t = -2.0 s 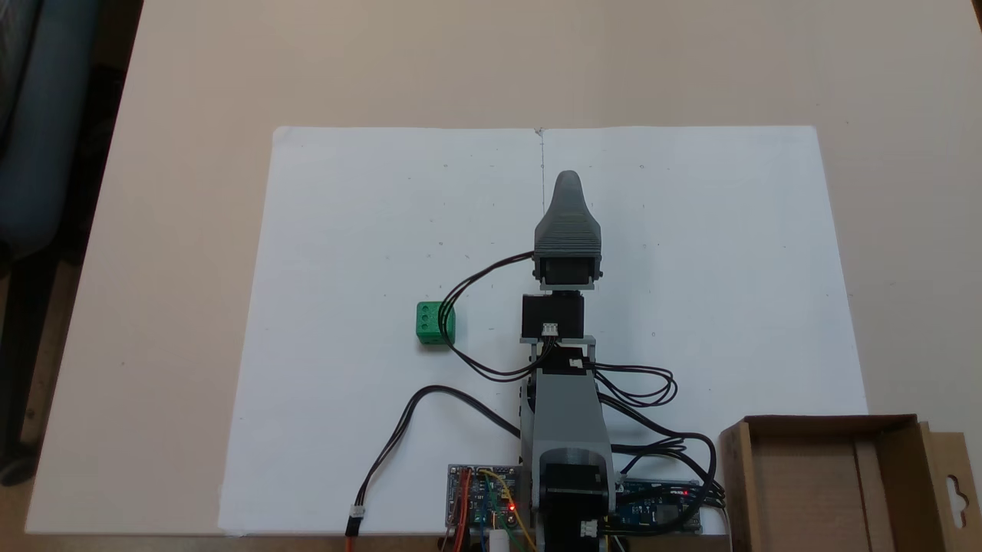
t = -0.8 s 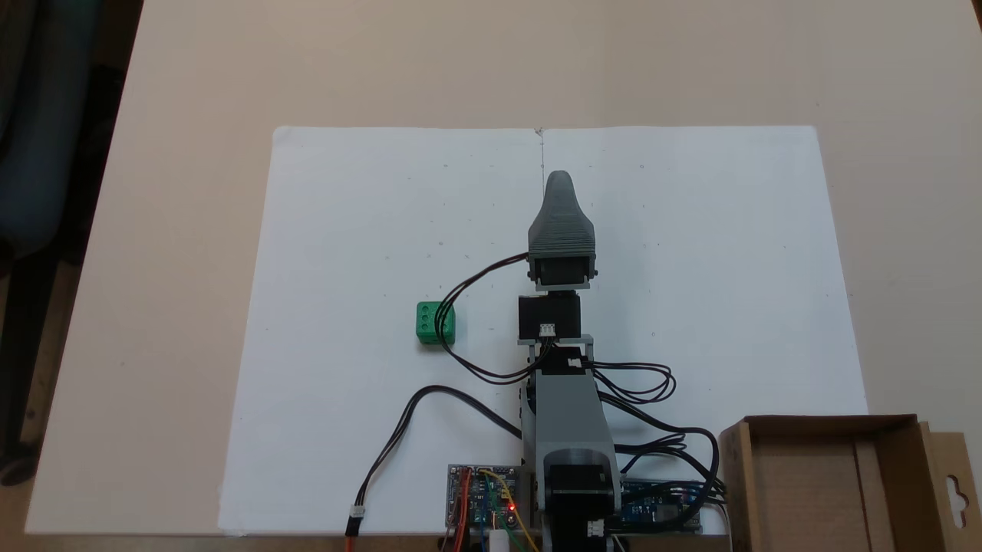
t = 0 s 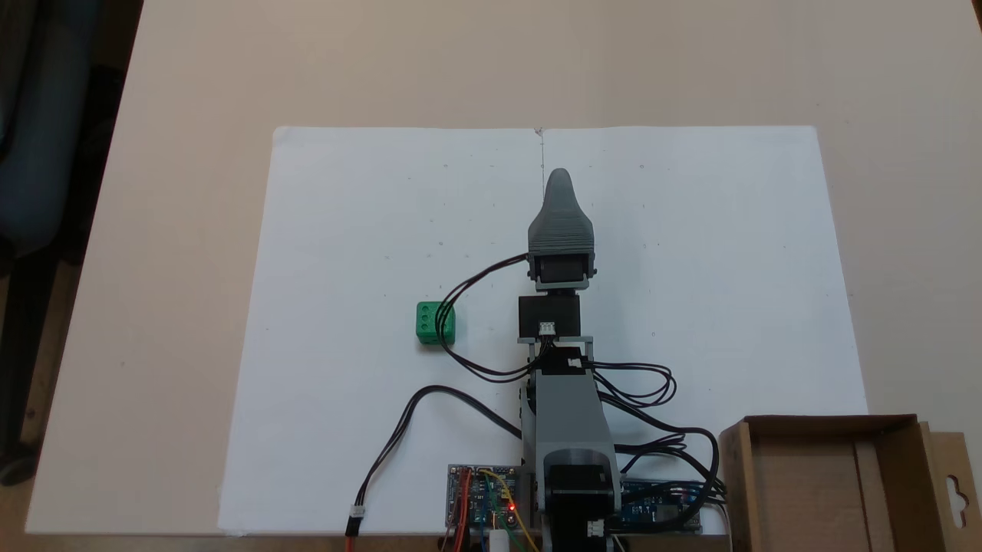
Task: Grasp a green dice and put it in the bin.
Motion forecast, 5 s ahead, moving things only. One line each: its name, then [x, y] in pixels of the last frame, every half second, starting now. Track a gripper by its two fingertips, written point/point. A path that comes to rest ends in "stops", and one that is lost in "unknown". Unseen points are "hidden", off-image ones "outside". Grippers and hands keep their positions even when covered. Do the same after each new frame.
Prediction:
gripper: [555, 181]/[552, 186] [544, 130]/[544, 172] [541, 116]/[539, 173] [539, 185]/[531, 246] [461, 221]/[466, 282] [425, 245]/[440, 305] [434, 248]/[437, 310] [434, 255]/[428, 315] [428, 259]/[421, 316] [428, 260]/[421, 316] [420, 265]/[415, 320]

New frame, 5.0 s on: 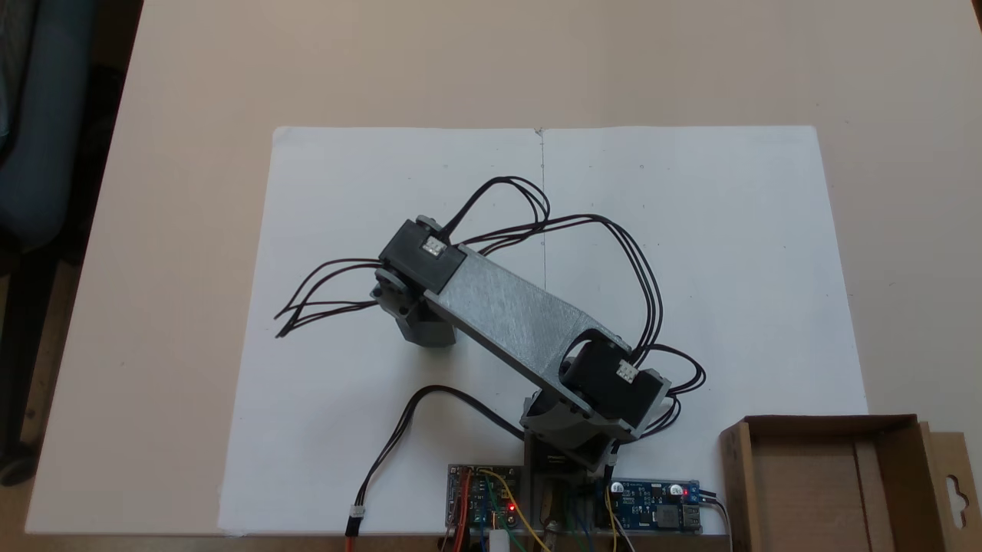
gripper: [420, 265]/[415, 320] [420, 277]/[417, 332] [412, 276]/[409, 330] [417, 278]/[413, 331] [422, 283]/[417, 334] [422, 285]/[417, 336] [424, 291]/[419, 340] [425, 296]/[420, 342] [425, 298]/[421, 342] [424, 318]/[422, 344] [426, 294]/[421, 320]

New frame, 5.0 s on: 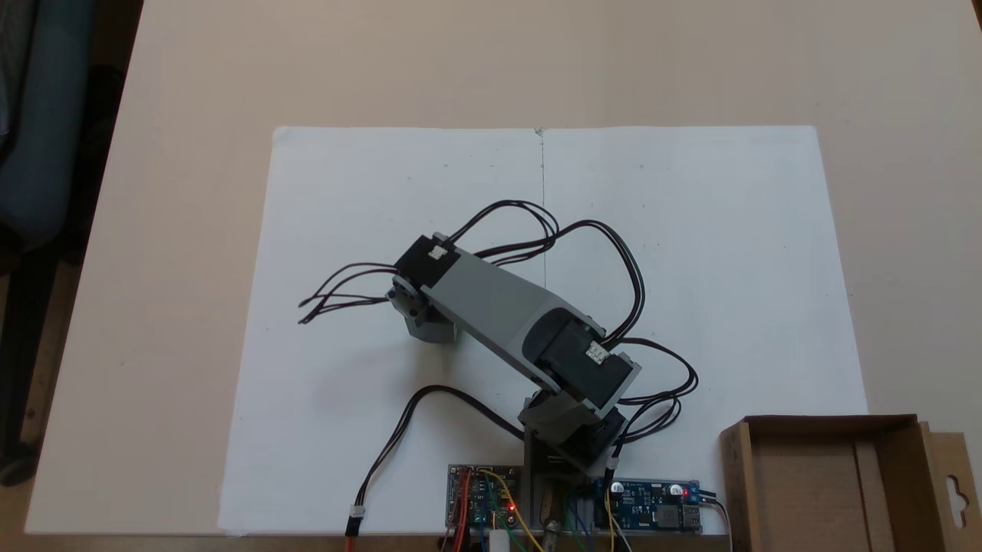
green dice: hidden hidden hidden hidden hidden hidden [870, 495] [789, 535] stops
gripper: [426, 294]/[421, 320] [420, 254]/[412, 281] [532, 149]/[518, 174] [762, 221]/[735, 238] [883, 403]/[845, 408] [898, 461]/[859, 464] [941, 472]/[874, 477] [949, 385]/[880, 400] [795, 116]/[754, 169] [567, 35]/[563, 98] [527, 2]/[527, 59]

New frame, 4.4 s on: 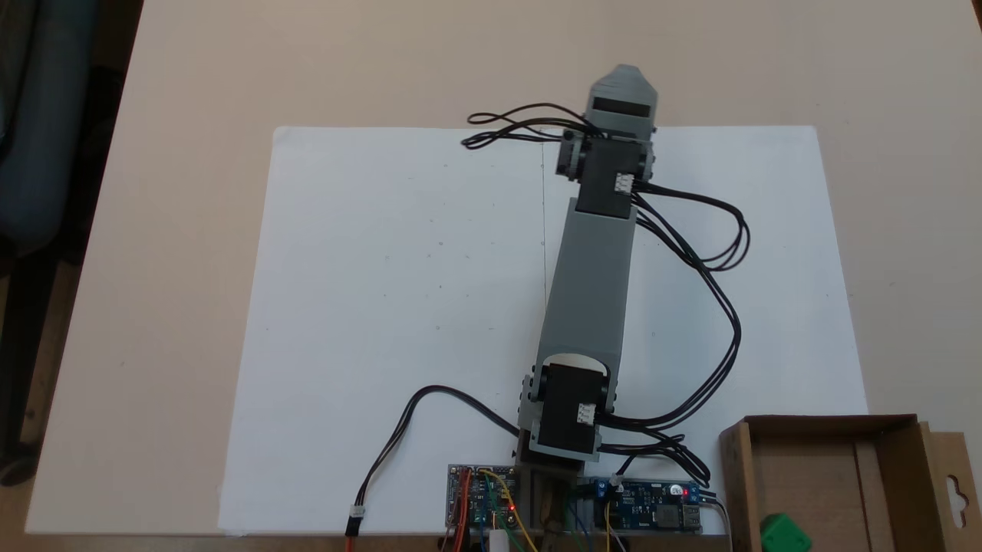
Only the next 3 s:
gripper: [616, 51]/[604, 112] [525, 3]/[525, 62] [599, 20]/[590, 68] [594, 58]/[587, 88] [569, 118]/[563, 136] [567, 180]/[561, 183] [568, 186]/[562, 185]

